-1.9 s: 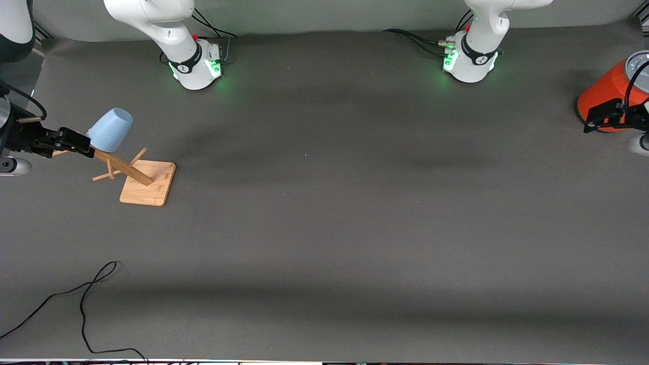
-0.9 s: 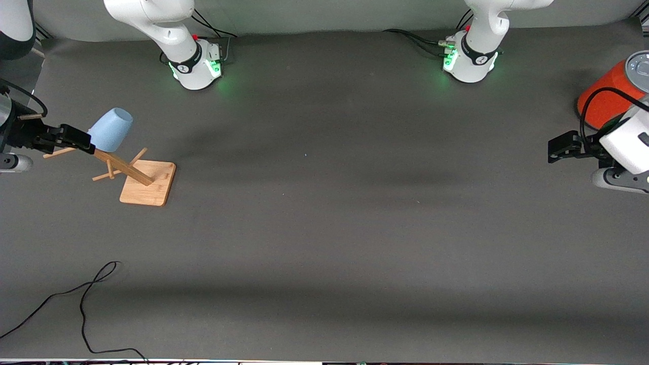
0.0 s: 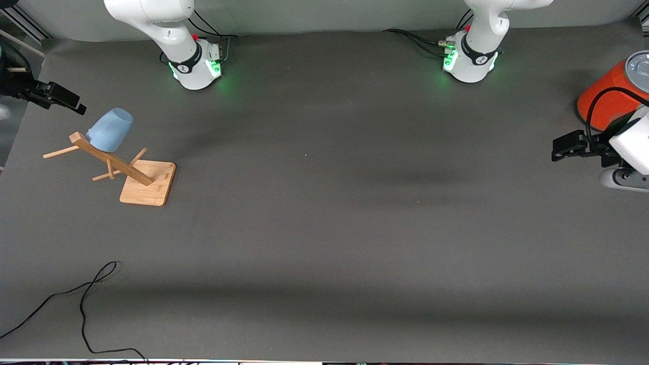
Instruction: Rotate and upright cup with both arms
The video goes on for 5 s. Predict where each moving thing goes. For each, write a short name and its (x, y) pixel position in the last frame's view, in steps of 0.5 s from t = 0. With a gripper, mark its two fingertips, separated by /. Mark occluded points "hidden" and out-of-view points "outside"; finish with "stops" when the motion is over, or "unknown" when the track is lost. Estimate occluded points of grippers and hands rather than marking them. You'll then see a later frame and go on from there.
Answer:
light blue cup: (111, 129) (111, 129) (111, 129) (111, 129) (111, 129) (111, 129) (125, 111) (170, 90) (241, 104) (319, 138) (351, 155)
robot's left gripper: (555, 157)/(601, 162) (554, 152)/(600, 158) (573, 148)/(618, 151) (579, 134)/(624, 137) (604, 133)/outside (578, 137)/(627, 138) (572, 132)/(623, 130) (574, 140)/(625, 137) (572, 145)/(622, 142) stops
robot's right gripper: (51, 106)/(83, 112) (60, 98)/(82, 118) (79, 112)/(96, 133) (94, 122)/(111, 142) (101, 124)/(116, 143) (103, 126)/(116, 143) (115, 109)/(127, 127) (155, 80)/(166, 101) (237, 91)/(247, 116) (318, 128)/(322, 154) (358, 147)/(359, 168)

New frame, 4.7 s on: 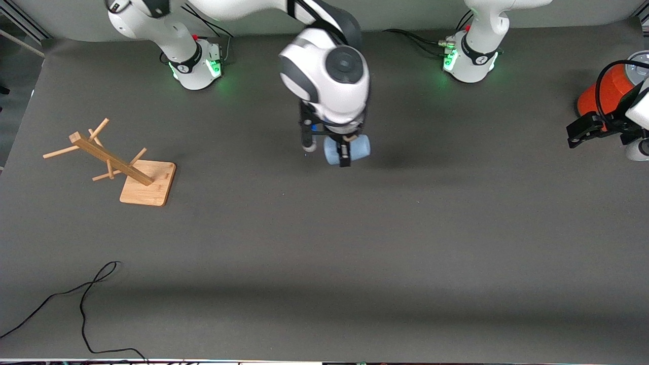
light blue cup: (347, 150) (354, 158) (361, 166) (363, 171) (363, 174) (363, 177) stops
robot's left gripper: (572, 144)/(622, 141) (572, 144)/(621, 141) (572, 144)/(621, 141) (571, 144)/(620, 141) (571, 144)/(620, 141) (541, 142)/(589, 140) (439, 149)/(482, 144) (338, 189)/(373, 181) (335, 201)/(364, 195) (343, 194)/(366, 192) (353, 186)/(372, 186)
robot's right gripper: (340, 136)/(342, 161) (359, 151)/(360, 172) (356, 157)/(357, 178) (357, 156)/(358, 180) (356, 138)/(358, 163) (283, 118)/(296, 150) (162, 132)/(191, 159) (69, 148)/(103, 164) (42, 160)/(81, 165) stops

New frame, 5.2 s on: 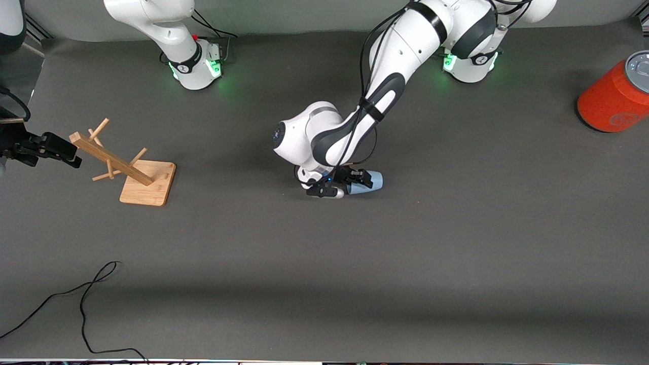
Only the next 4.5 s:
light blue cup: (365, 181) (373, 175) (381, 171) (379, 173) (355, 182) (349, 189) (344, 195) stops
robot's left gripper: (357, 185)/(371, 185) (370, 185)/(373, 186) (389, 168)/(392, 167) (398, 175)/(401, 174) (366, 182)/(368, 182) (350, 199)/(352, 199) (344, 206)/(360, 201) (402, 208)/(440, 198) (496, 202)/(539, 195) (510, 192)/(552, 189)

